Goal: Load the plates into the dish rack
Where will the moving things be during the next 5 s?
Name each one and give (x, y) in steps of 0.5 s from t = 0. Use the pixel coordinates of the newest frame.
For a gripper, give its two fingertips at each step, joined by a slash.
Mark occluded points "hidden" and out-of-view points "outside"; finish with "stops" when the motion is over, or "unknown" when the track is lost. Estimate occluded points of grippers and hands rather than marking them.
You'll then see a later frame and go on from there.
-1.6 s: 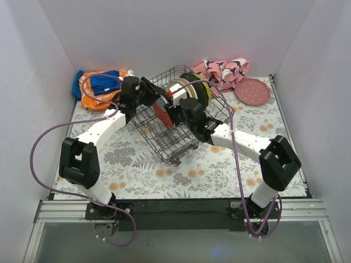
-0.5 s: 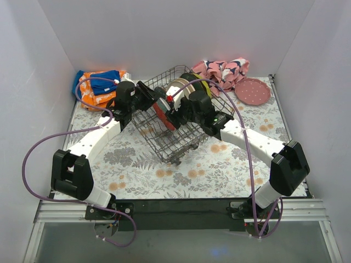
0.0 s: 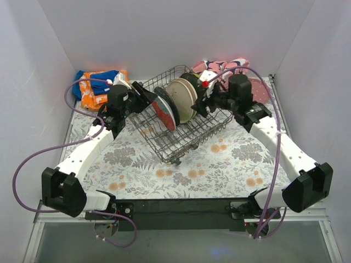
pink polka-dot plate: (252, 91) (252, 91) (252, 91) (253, 92) (255, 92) (260, 105) (260, 128) (254, 144) (246, 149) (239, 154) (232, 159)
robot's left gripper: (150, 100)/(156, 95) (133, 112)/(145, 106) (125, 128)/(139, 125) (126, 130)/(139, 127) (126, 131)/(140, 127) (129, 132)/(142, 128) (145, 138)/(154, 134) (169, 156)/(177, 153) (191, 171)/(201, 166) (206, 169)/(217, 164) (213, 166)/(225, 161)
robot's right gripper: (190, 107)/(199, 92) (235, 102)/(248, 94) (239, 97)/(249, 92) (239, 102)/(245, 99) (242, 101)/(243, 100) (247, 108)/(247, 108) (247, 141)/(247, 141) (244, 158)/(244, 158) (238, 164)/(238, 164) (232, 170)/(232, 170) (230, 173)/(230, 173)

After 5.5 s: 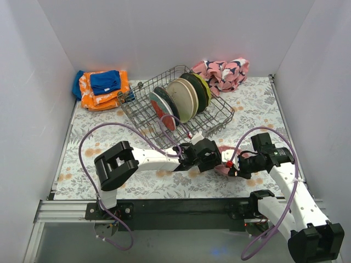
pink polka-dot plate: (231, 161) (236, 164) (232, 165) (224, 162) (213, 154) (202, 146) (196, 142) (196, 143) (197, 144) (196, 146) (187, 143)
robot's left gripper: (213, 166)/(225, 162) (220, 163)/(223, 162) (218, 162)/(221, 161) (208, 159)/(212, 158) (194, 147)/(197, 146) (183, 140)/(185, 139) (178, 136)/(180, 136) (178, 136)/(180, 136) (178, 137)/(181, 137) (161, 132)/(170, 132) (128, 128)/(142, 126)
robot's right gripper: (228, 174)/(228, 174) (226, 175)/(226, 175) (226, 166)/(226, 162) (229, 151)/(239, 138) (223, 144)/(232, 132) (209, 146)/(210, 138) (205, 141)/(205, 138) (204, 140)/(204, 140) (205, 140)/(205, 139) (204, 139)/(204, 137) (190, 136)/(191, 134)

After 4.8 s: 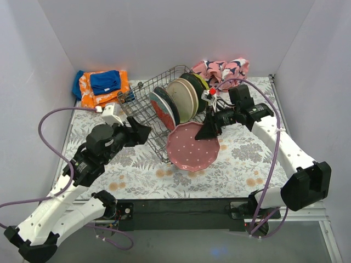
pink polka-dot plate: (192, 146) (177, 138) (159, 129) (153, 120) (153, 112) (152, 111) (153, 110) (153, 113) stops
robot's left gripper: (137, 128)/(150, 127) (124, 135)/(139, 131) (124, 143)/(137, 138) (119, 146)/(131, 140) (118, 148)/(131, 142) stops
robot's right gripper: (194, 137)/(195, 135) (182, 131)/(184, 128) (158, 121)/(160, 117) (153, 113)/(155, 110) (153, 102)/(156, 99) (152, 102)/(155, 99) (154, 105)/(157, 102) (154, 108)/(157, 105) stops

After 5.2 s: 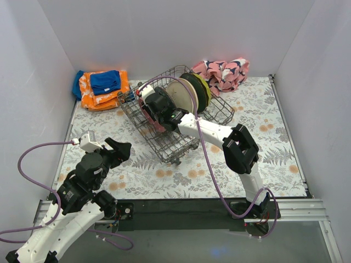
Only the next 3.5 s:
robot's left gripper: (117, 149)/(130, 143) (117, 149)/(130, 143) (117, 149)/(129, 143) (117, 149)/(129, 143) (117, 149)/(129, 143) (117, 149)/(129, 143) (116, 149)/(129, 143) (118, 132)/(138, 126)
robot's right gripper: (153, 110)/(156, 107) (153, 110)/(156, 107) (153, 110)/(156, 108) (151, 113)/(156, 108) (151, 112)/(156, 106) (150, 109)/(156, 103) (151, 105)/(159, 95) (208, 98)/(225, 84)

